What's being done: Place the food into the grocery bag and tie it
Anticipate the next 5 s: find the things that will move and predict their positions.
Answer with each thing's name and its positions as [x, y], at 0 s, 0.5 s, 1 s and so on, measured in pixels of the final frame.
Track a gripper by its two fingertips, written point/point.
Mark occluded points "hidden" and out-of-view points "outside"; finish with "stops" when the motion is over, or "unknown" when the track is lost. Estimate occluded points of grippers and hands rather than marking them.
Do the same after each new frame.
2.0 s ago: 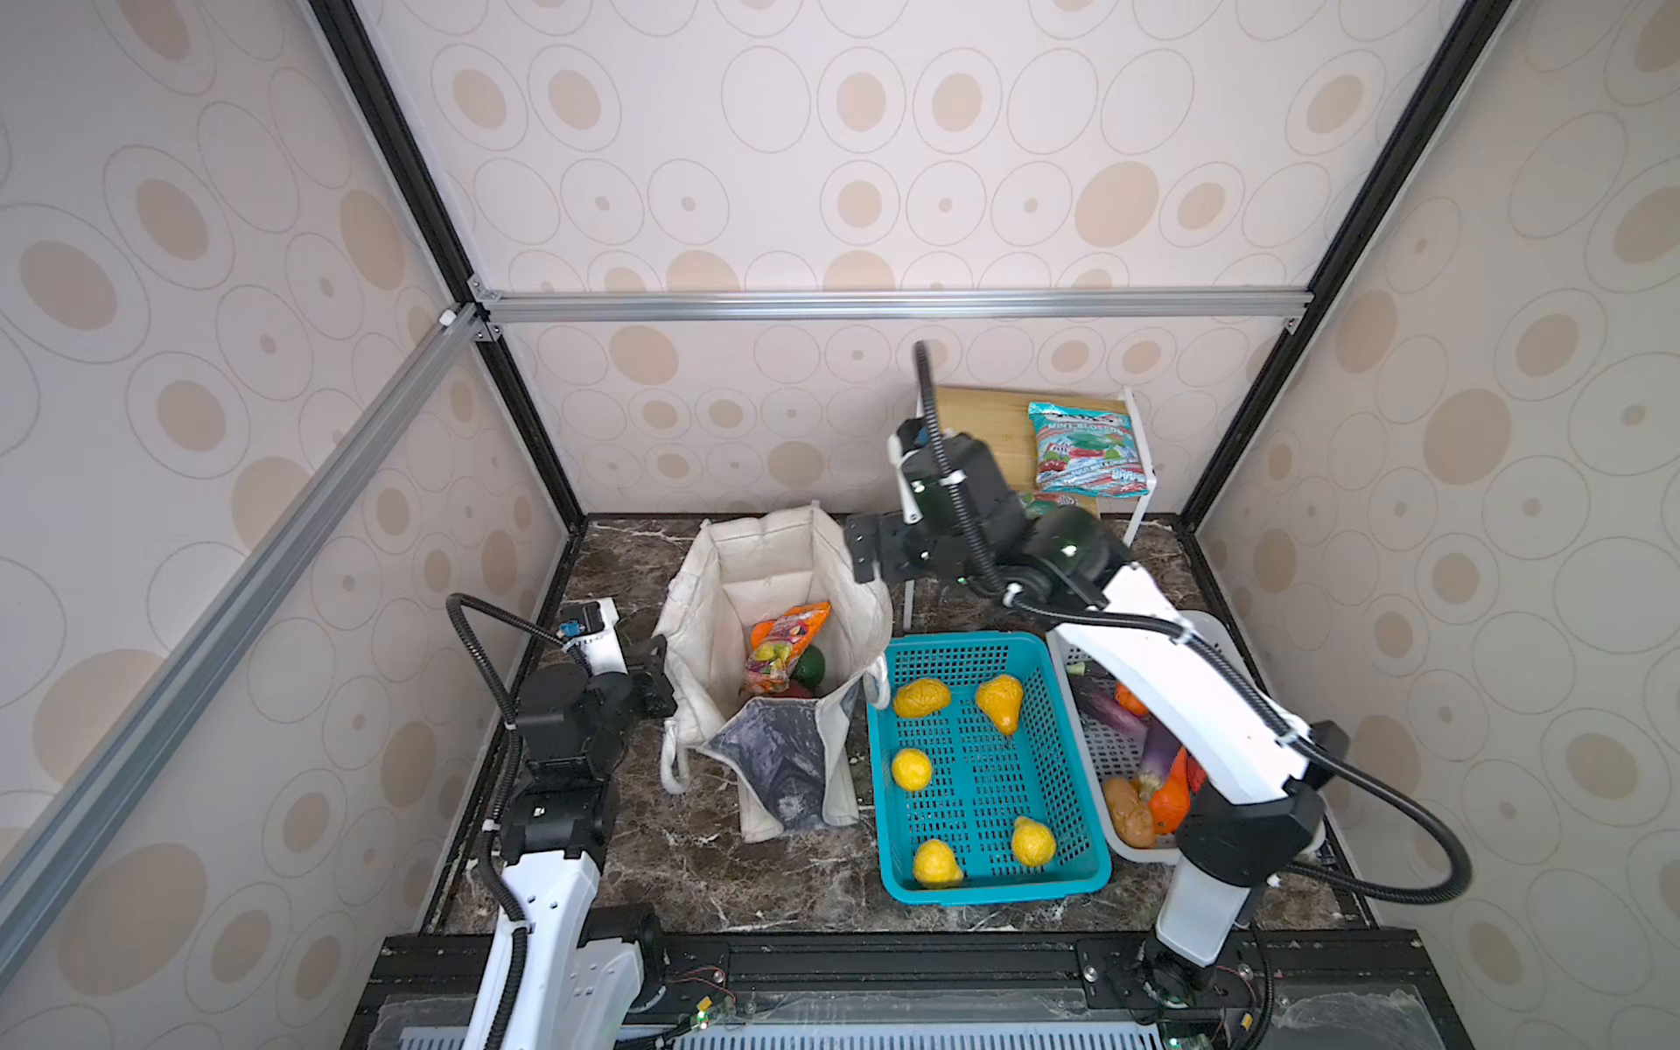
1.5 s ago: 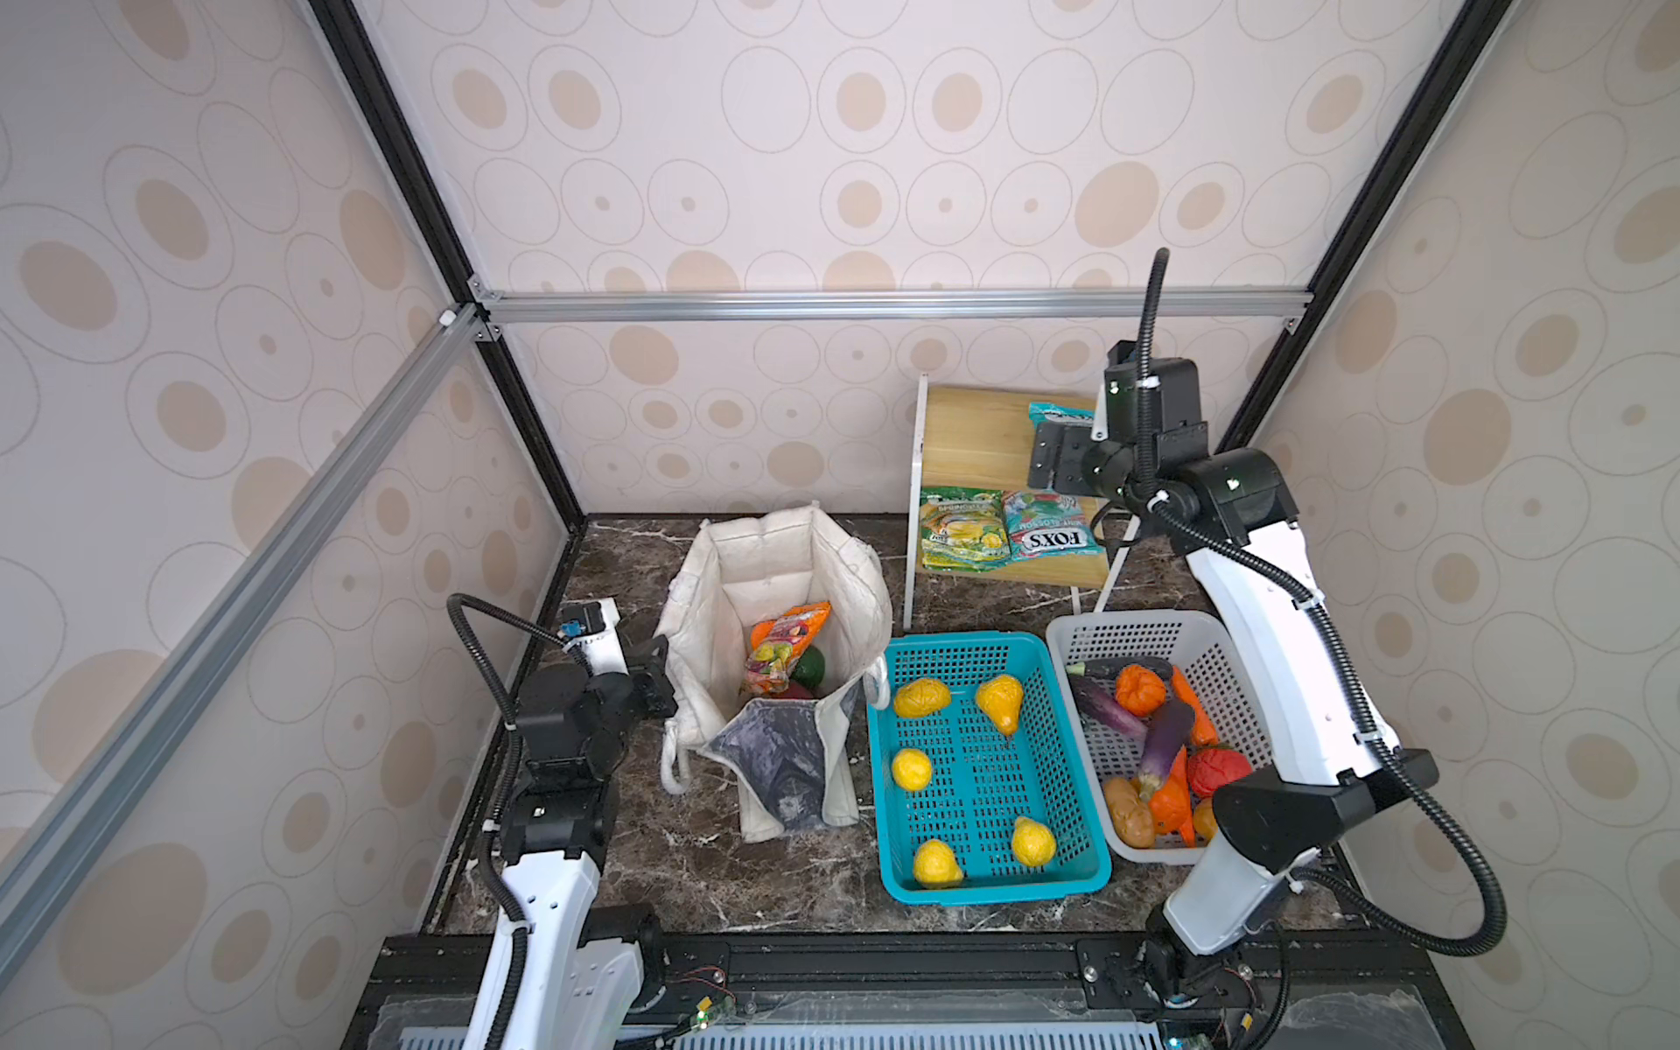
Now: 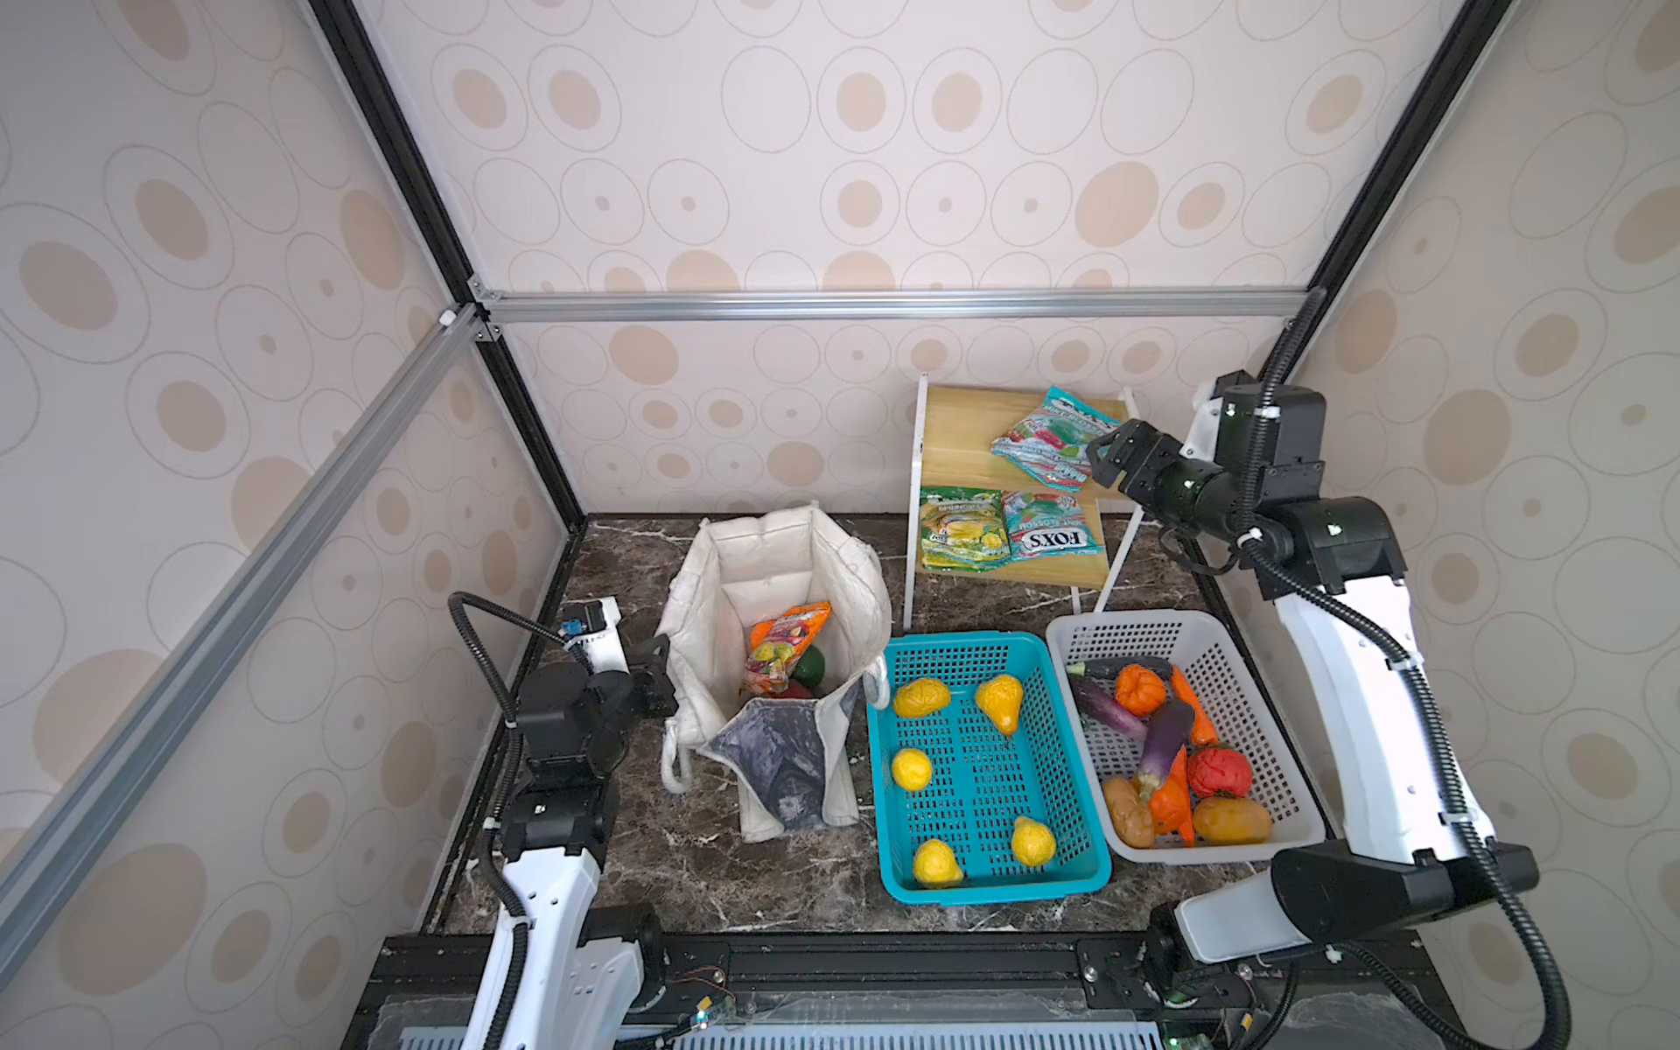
teal candy packet: [1058, 438] [1058, 438] [1055, 436] [1057, 442] [1054, 445] [1026, 459] [923, 521] [748, 629] [781, 688] [795, 690] [795, 690]
robot's right gripper: [1078, 450]/[1135, 483] [1050, 478]/[1075, 495] [1047, 483]/[1048, 484] [1061, 485]/[1073, 493] [1054, 488]/[1055, 488] [1027, 478]/[1027, 478] [945, 507]/[945, 507] [765, 617]/[765, 617] [797, 687]/[808, 683] [806, 645]/[874, 620] [870, 638]/[904, 635]

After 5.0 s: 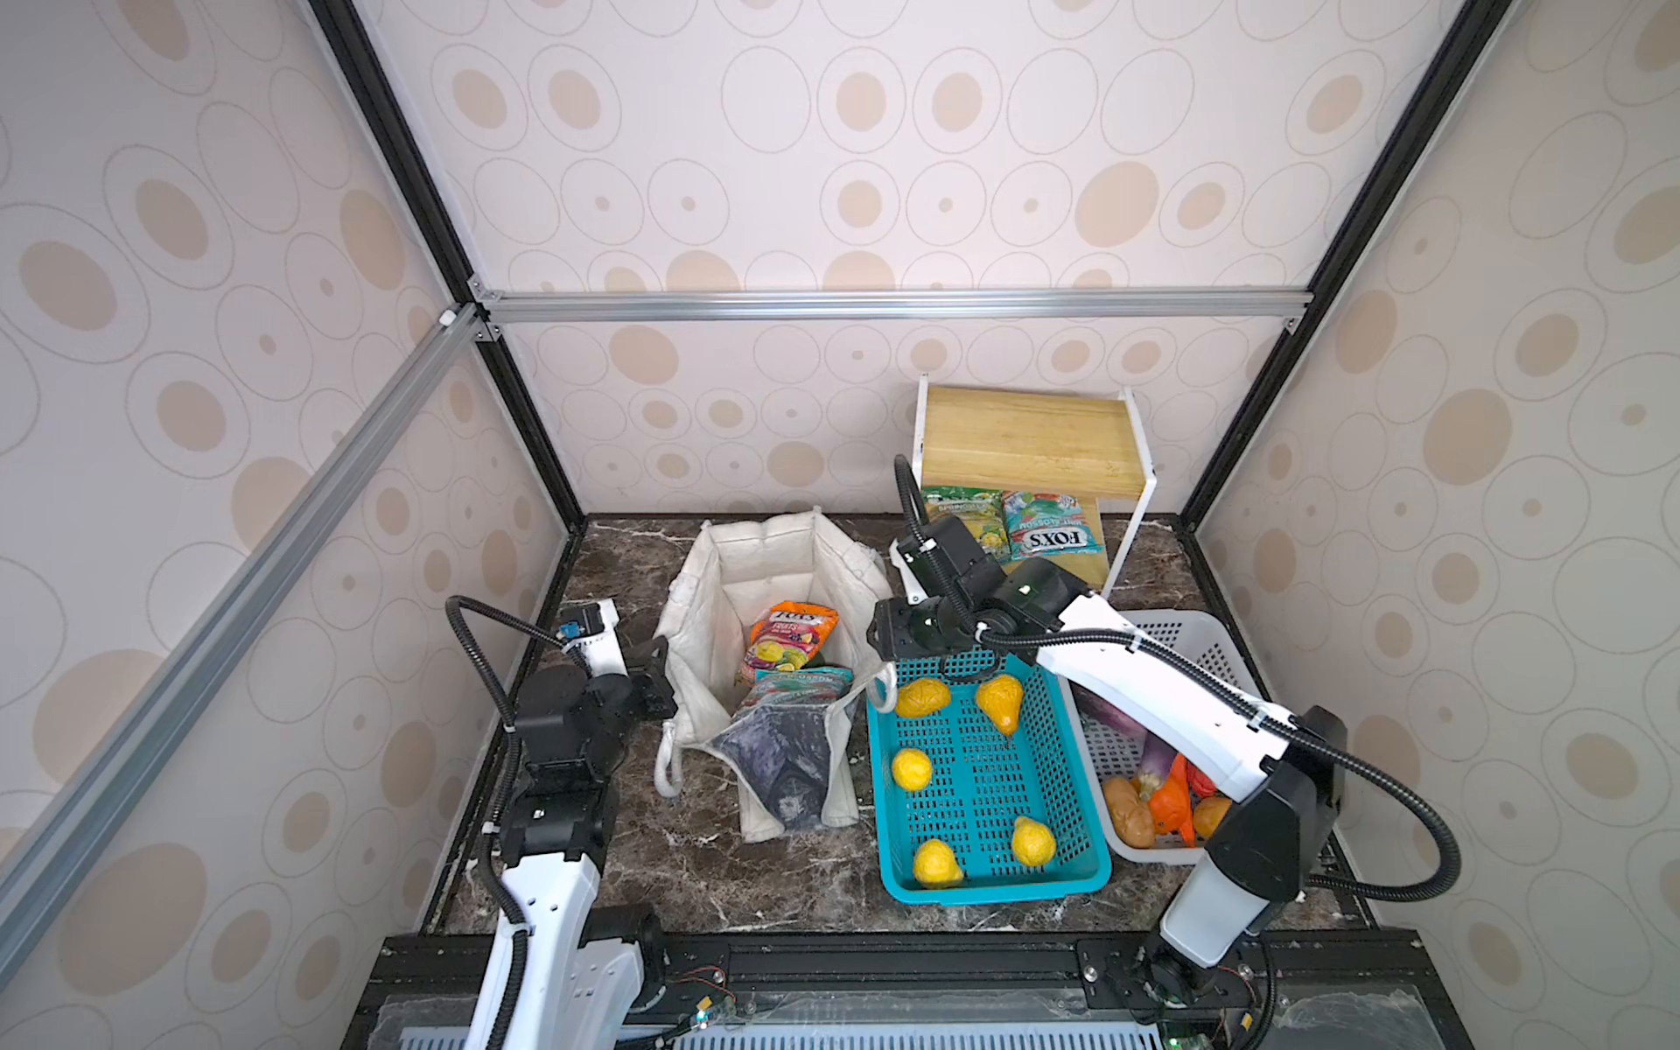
dark purple eggplant: [1165, 738] [1165, 738] [1165, 738] [1165, 738] [1165, 738] [1165, 738] [1163, 740] [1158, 732] [1155, 677] [1010, 618] [831, 569]
robot's left gripper: [661, 641]/[664, 640] [645, 590]/[648, 590] [656, 625]/[658, 625] [655, 636]/[657, 636] stops
robot's right gripper: [870, 638]/[905, 634] [852, 621]/[853, 621] [850, 636]/[857, 635] [957, 605]/[1035, 614] [1092, 697]/[1163, 731] [1138, 726]/[1204, 770] [1133, 734]/[1170, 766] [1140, 735]/[1158, 751] [1125, 686]/[1145, 699] [1005, 654]/[1024, 655] [812, 597]/[832, 592]

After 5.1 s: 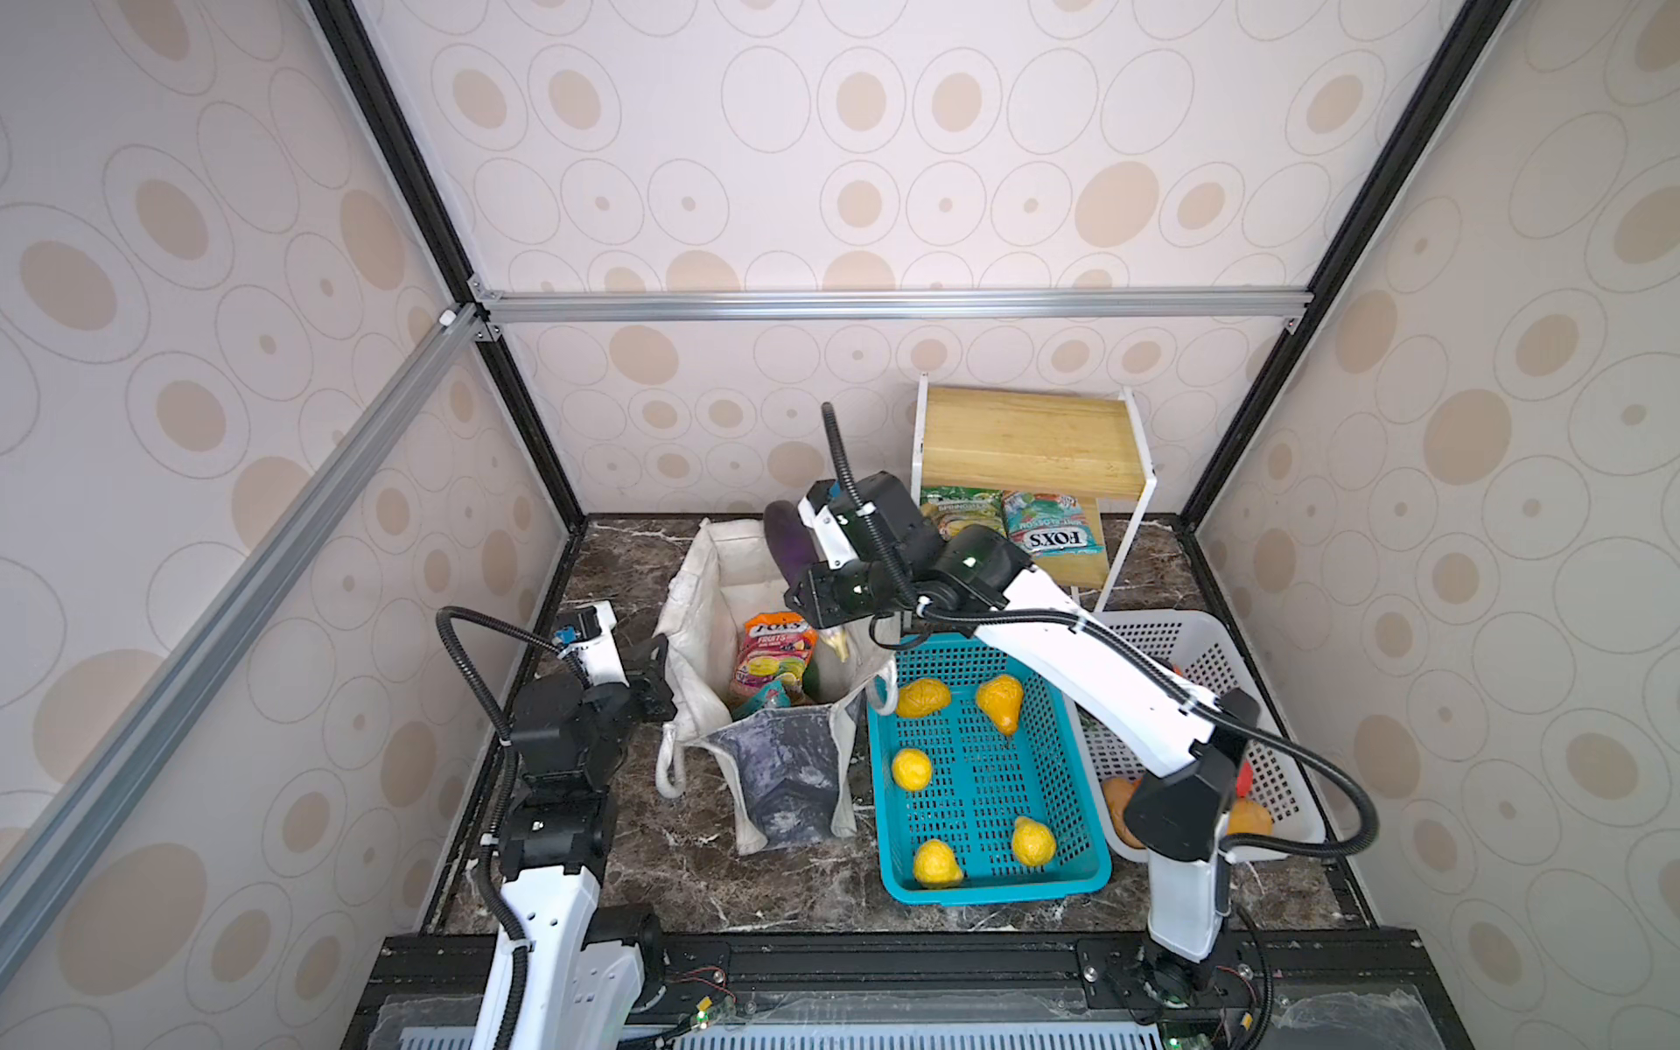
dark purple eggplant: [795, 559] [782, 625] [811, 654] [830, 648] stops
robot's right gripper: [790, 601]/[811, 595] [781, 659]/[801, 653] [773, 677]/[822, 663] [789, 609]/[861, 596] [892, 617]/[969, 603] [1082, 652]/[1159, 674] [1101, 726]/[1173, 764] [1106, 779]/[1163, 823] [1098, 779]/[1144, 825] [1101, 785]/[1137, 824] [1132, 765]/[1167, 796]

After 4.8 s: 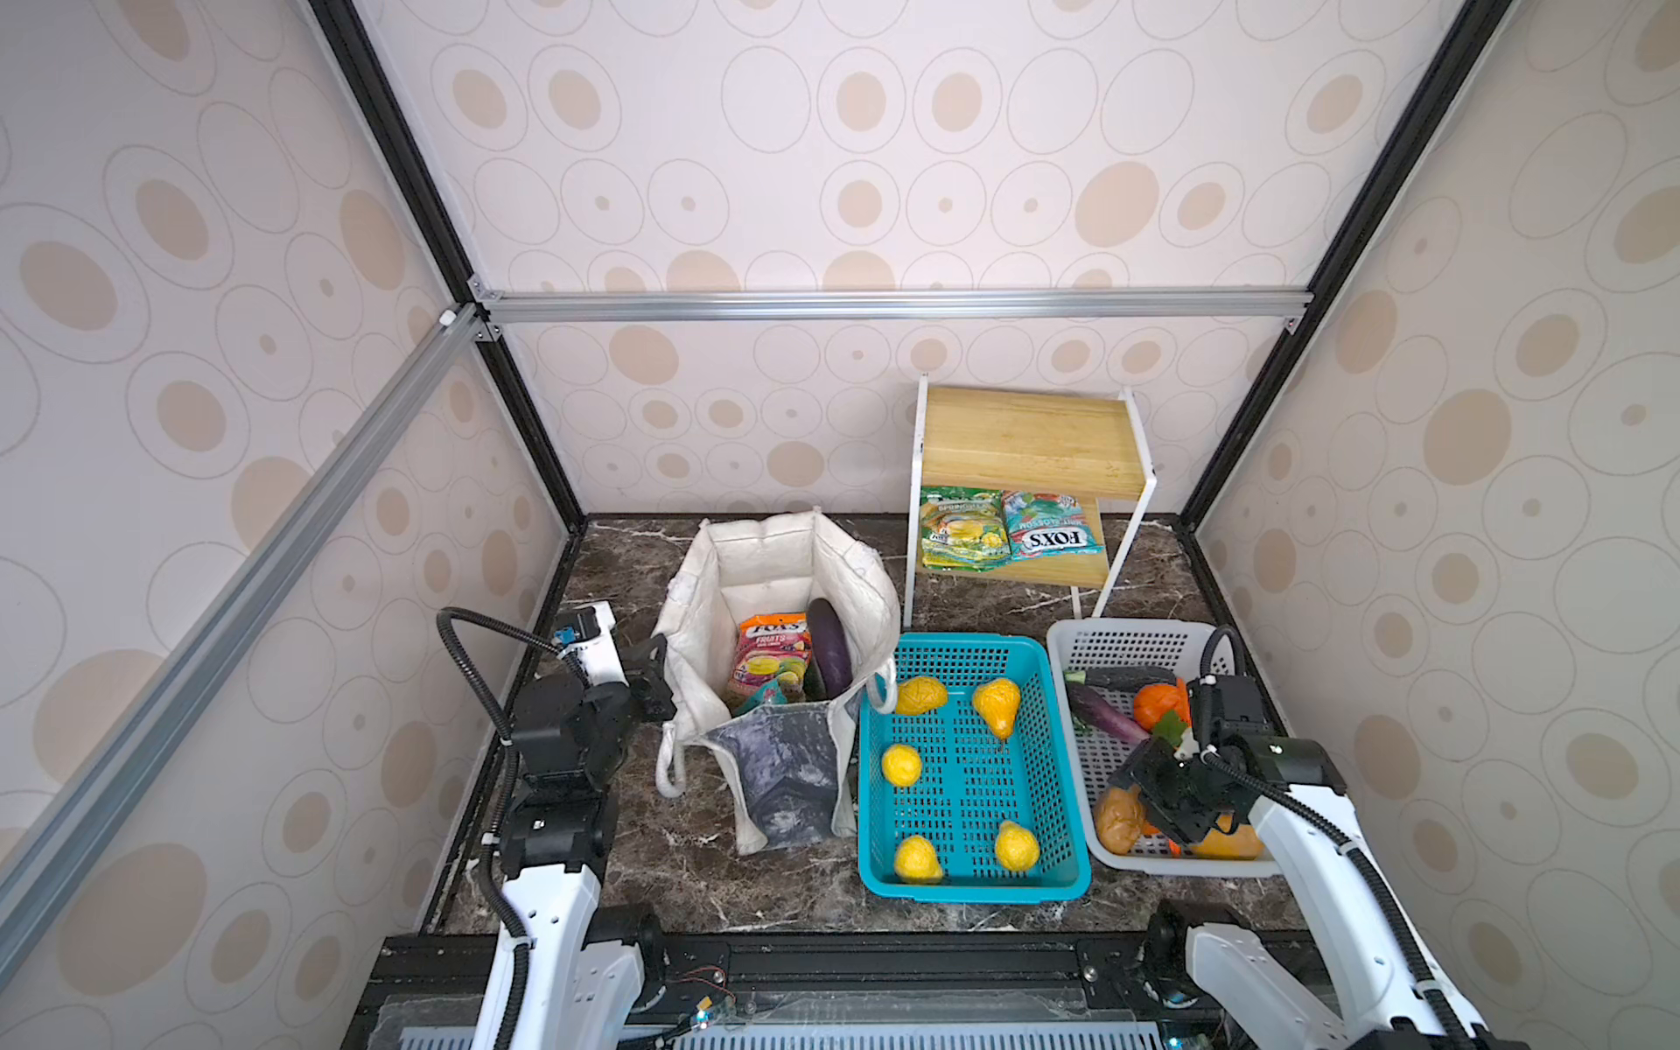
brown potato: [1121, 816] [1110, 819] [1110, 819] [1105, 817] [1105, 814] [1126, 772] [1105, 749] [1097, 740] stops
robot's right gripper: [1112, 778]/[1145, 812] [1124, 752]/[1175, 792] [1096, 771]/[1145, 818] [1087, 786]/[1126, 826] [1096, 775]/[1123, 803] [1120, 734]/[1147, 759] [1143, 698]/[1168, 718] [1110, 694]/[1155, 726] [1090, 712]/[1134, 738] [1076, 701]/[1119, 731] [1066, 713]/[1113, 750]

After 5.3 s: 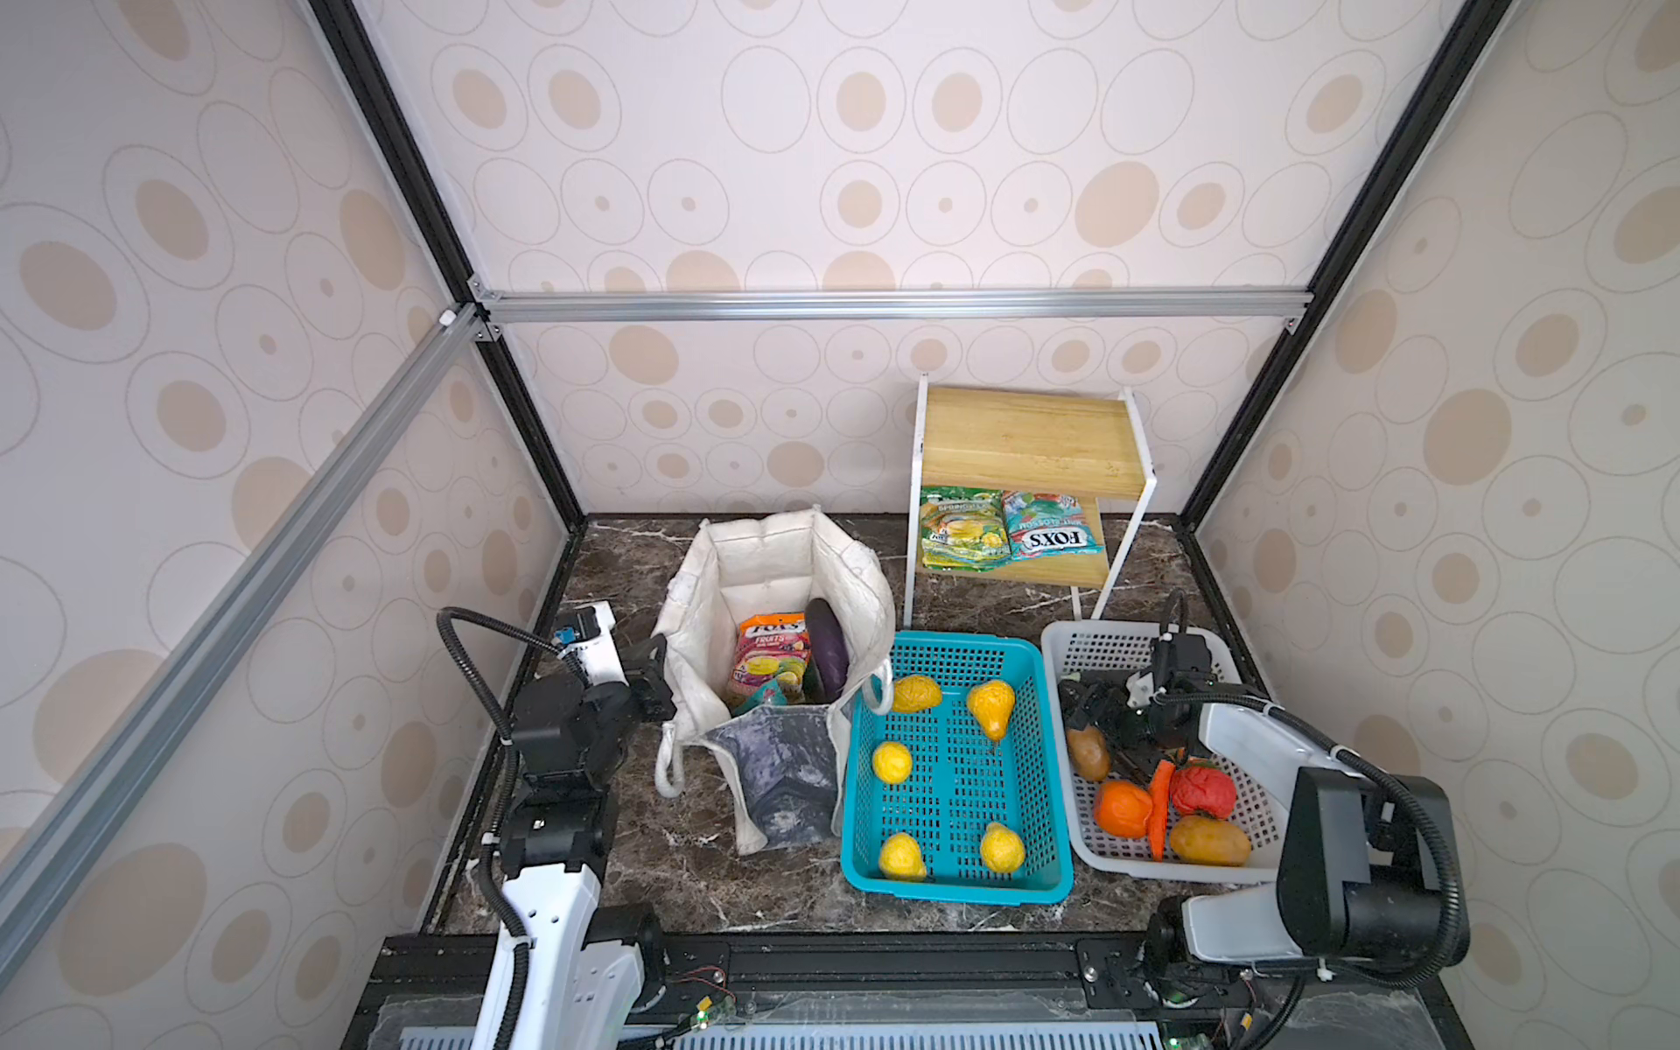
white canvas tote bag: [774, 672] [774, 672] [774, 672] [774, 672] [774, 672] [774, 672] [771, 672] [756, 649] stops
brown potato: [1087, 748] [1094, 716] [1102, 680] [925, 623] [802, 616] [793, 670] [790, 667] [776, 657] [778, 654] [795, 658] [798, 659]
robot's left gripper: [660, 639]/[662, 639] [659, 639]/[662, 639] [659, 639]/[661, 639] [659, 639]/[661, 639] [659, 639]/[661, 639] [658, 639]/[660, 639] [653, 639]/[655, 638] [646, 606]/[649, 606] [654, 605]/[657, 604] [562, 573]/[626, 539] [598, 708]/[619, 657]
robot's right gripper: [1065, 720]/[1105, 758] [1078, 713]/[1109, 743] [1080, 649]/[1113, 673] [900, 562]/[936, 574] [744, 603]/[785, 600] [748, 658]/[810, 644] [835, 591]/[904, 580] [840, 616]/[841, 615] [834, 601]/[834, 601] [858, 613]/[858, 613] [859, 614]/[860, 614]

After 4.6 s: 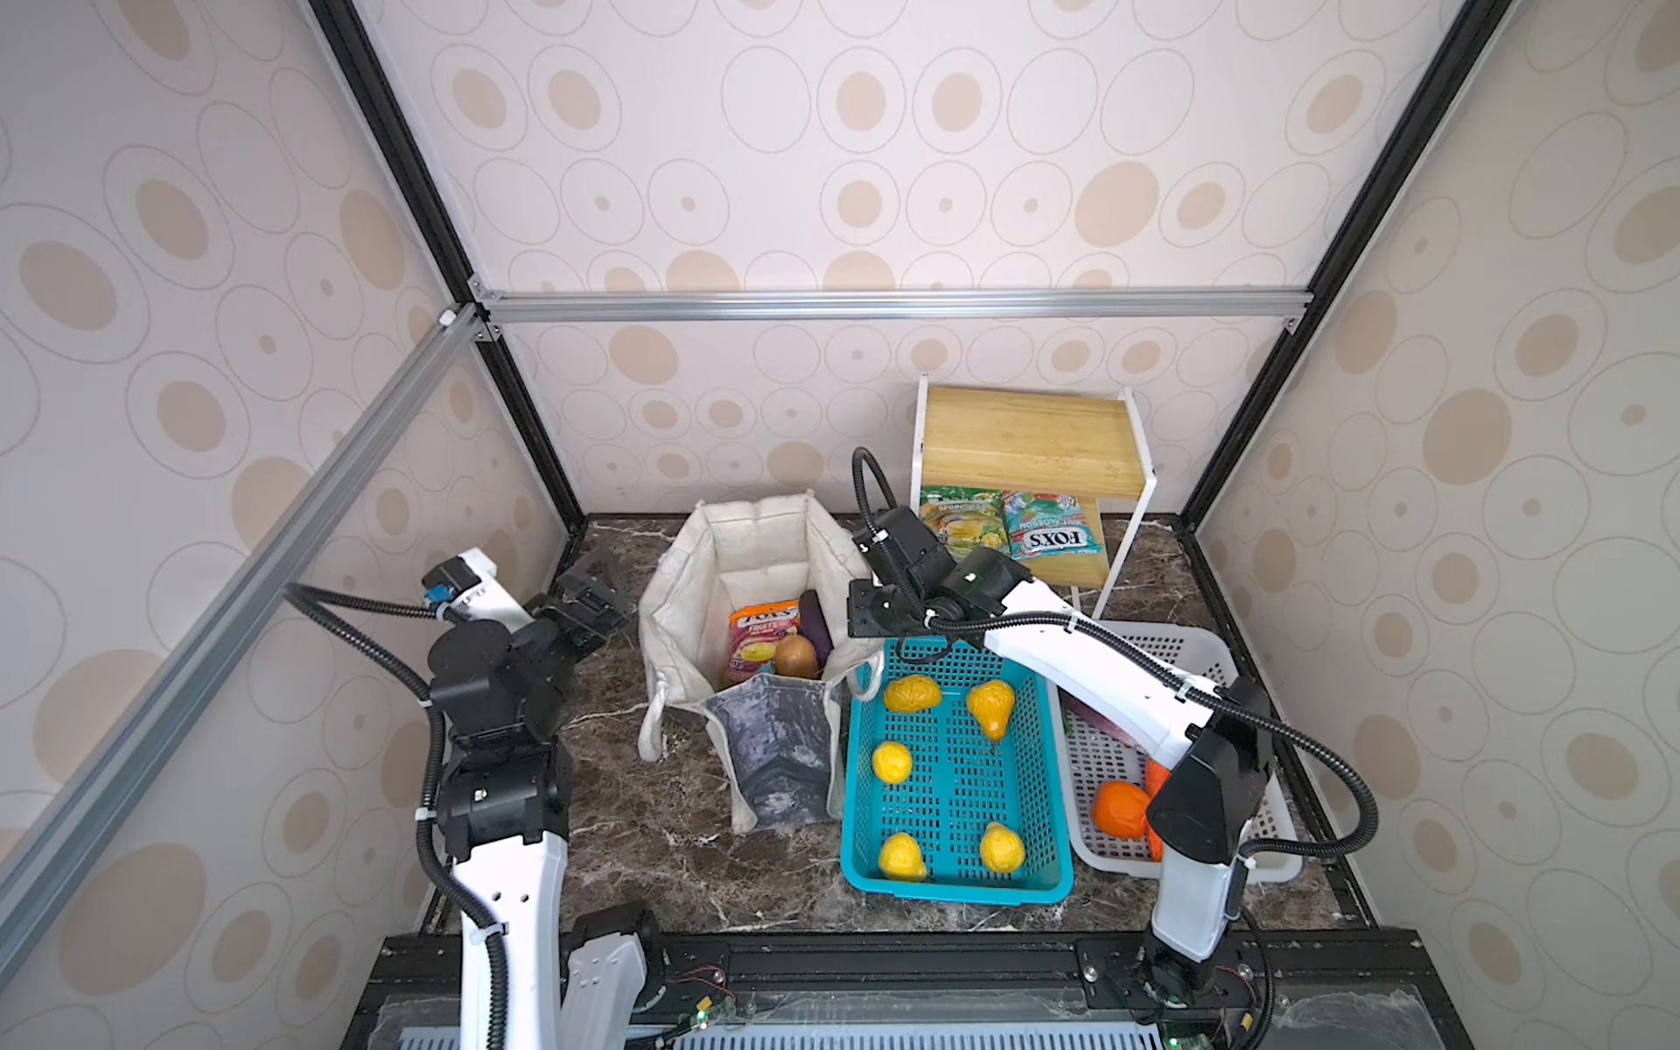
round orange fruit: [1121, 808] [1121, 808] [1121, 808] [1121, 808] [1121, 808] [1121, 808] [1121, 808] [1121, 808] [1149, 811] [1187, 811] [1182, 820]
teal plastic basket: [955, 766] [955, 766] [955, 766] [955, 766] [955, 766] [955, 766] [955, 766] [955, 766] [982, 769] [1016, 772] [1016, 772]
white plastic basket: [1165, 751] [1165, 751] [1165, 751] [1165, 751] [1165, 751] [1165, 751] [1165, 751] [1165, 751] [1192, 753] [1228, 756] [1228, 756]
robot's left gripper: [552, 594]/[606, 552] [615, 721]/[629, 671] [674, 695]/[674, 684] [599, 596]/[600, 594] [571, 585]/[574, 583] [549, 601]/[552, 599] [542, 627]/[545, 625] [541, 638]/[544, 636] [541, 639]/[544, 637] [538, 589]/[541, 587] [534, 571]/[537, 570]
robot's right gripper: [861, 614]/[861, 614] [860, 615]/[860, 615] [861, 614]/[861, 614] [861, 616]/[861, 616] [834, 591]/[891, 589] [904, 623]/[944, 635] [832, 643]/[864, 654] [829, 661]/[848, 671] [858, 667]/[860, 668] [904, 641]/[907, 641] [878, 655]/[885, 656]

